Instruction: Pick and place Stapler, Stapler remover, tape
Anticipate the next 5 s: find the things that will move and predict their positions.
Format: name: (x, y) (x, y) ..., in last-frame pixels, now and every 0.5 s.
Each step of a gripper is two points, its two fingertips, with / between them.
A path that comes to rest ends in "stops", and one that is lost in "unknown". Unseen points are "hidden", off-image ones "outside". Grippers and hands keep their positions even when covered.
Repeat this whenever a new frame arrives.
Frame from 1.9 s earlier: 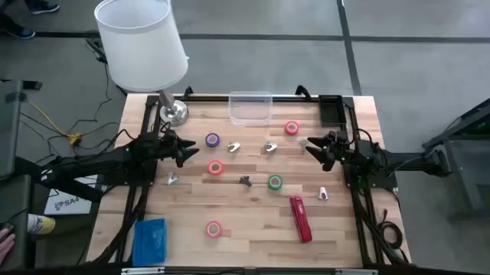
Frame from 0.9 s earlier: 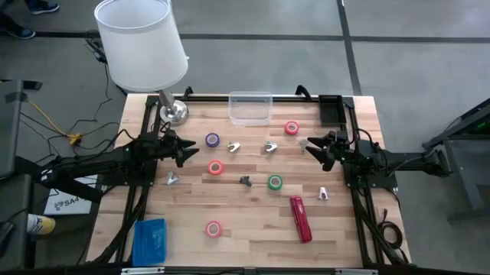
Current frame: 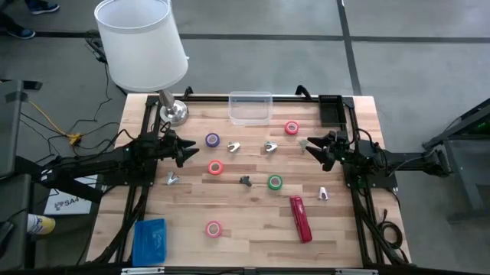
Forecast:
robot's right gripper: (305, 147)/(307, 139) (305, 147)/(307, 139) (305, 147)/(307, 139) (305, 147)/(307, 140) (306, 148)/(305, 143) (307, 146)/(306, 144) (306, 151)/(310, 151) (302, 175)/(307, 174) (304, 199)/(311, 196) (305, 200)/(316, 196) (308, 207)/(322, 201)

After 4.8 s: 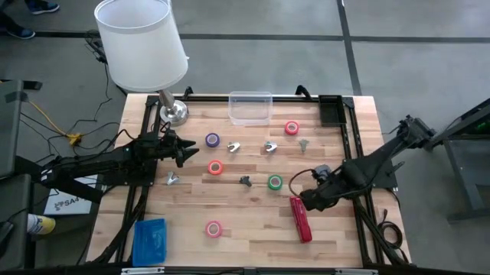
red stapler: (301, 219) (301, 219) (301, 219) (301, 219) (301, 219) (300, 220) (299, 220) (298, 215) (300, 205) (311, 185) (327, 159)
robot's right gripper: (313, 201)/(326, 196) (302, 215)/(315, 210) (296, 212)/(311, 207) (293, 224)/(312, 218) (294, 230)/(312, 223) (293, 229)/(311, 223) (296, 226)/(306, 223) (295, 223)/(305, 220) (294, 215)/(303, 212) (310, 193)/(320, 190) (325, 164)/(335, 161)

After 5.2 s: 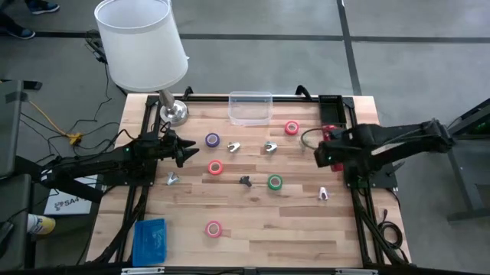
red stapler: (333, 148) (332, 139) (329, 128) (329, 107) (330, 99) (330, 101) (331, 103) stops
robot's right gripper: (331, 157)/(341, 155) (334, 152)/(343, 150) (323, 137)/(332, 138) (320, 116)/(329, 117) (325, 108)/(334, 108) (327, 109)/(336, 109) (328, 110)/(337, 110) (328, 112)/(337, 111) (326, 111)/(339, 111) (325, 111)/(338, 111) (325, 107)/(339, 107)

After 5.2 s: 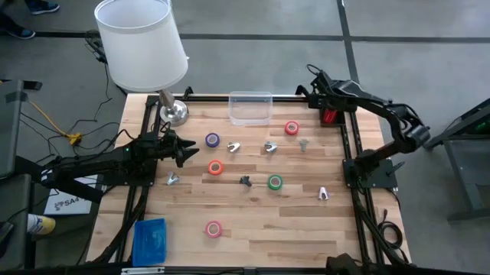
robot's right gripper: (324, 105)/(338, 106) (324, 107)/(338, 107) (317, 121)/(331, 118) (315, 134)/(328, 129) (311, 146)/(325, 143) (312, 158)/(327, 157) (316, 175)/(332, 175) (319, 189)/(335, 189) (320, 195)/(335, 195) (316, 196)/(331, 198) (318, 194)/(328, 195)

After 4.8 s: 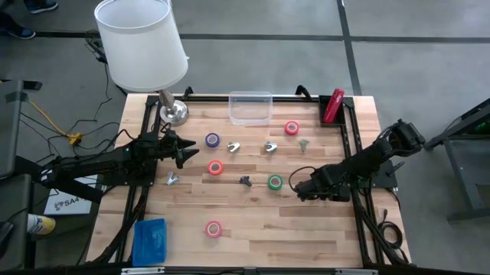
purple staple remover: hidden hidden hidden hidden hidden (273, 182) (255, 160) (242, 143) (241, 141) (241, 139) (241, 137)
robot's left gripper: (196, 144)/(199, 151) (196, 144)/(199, 151) (196, 144)/(199, 151) (196, 144)/(199, 151) (198, 150)/(199, 158) (199, 155)/(197, 162) (196, 142)/(192, 150) (205, 133)/(202, 142) (231, 133)/(227, 144) (241, 132)/(237, 143) (241, 131)/(238, 142)
robot's right gripper: (317, 195)/(330, 196) (319, 194)/(326, 194) (321, 194)/(325, 194) (319, 195)/(323, 195) (311, 197)/(315, 196) (283, 196)/(286, 194) (254, 167)/(256, 164) (239, 150)/(240, 147) (239, 148)/(240, 145) stops

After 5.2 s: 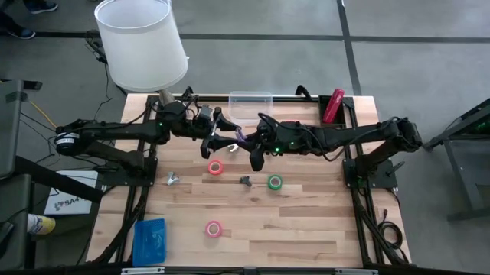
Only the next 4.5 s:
purple staple remover: (240, 136) (239, 136) (238, 135) (237, 135) (226, 143) (208, 155) (190, 178) hidden hidden hidden
robot's left gripper: (241, 129)/(238, 141) (241, 128)/(239, 139) (240, 132)/(240, 136) (240, 133)/(240, 137) (238, 134)/(238, 138) (214, 151)/(213, 154) (191, 176)/(191, 179) (171, 203)/(171, 207) (154, 221)/(154, 226) (150, 232)/(151, 237)
robot's right gripper: (237, 143)/(239, 140) (234, 141)/(236, 137) (234, 141)/(236, 138) (234, 144)/(236, 139) (242, 148)/(245, 142) (254, 156)/(257, 150) stops

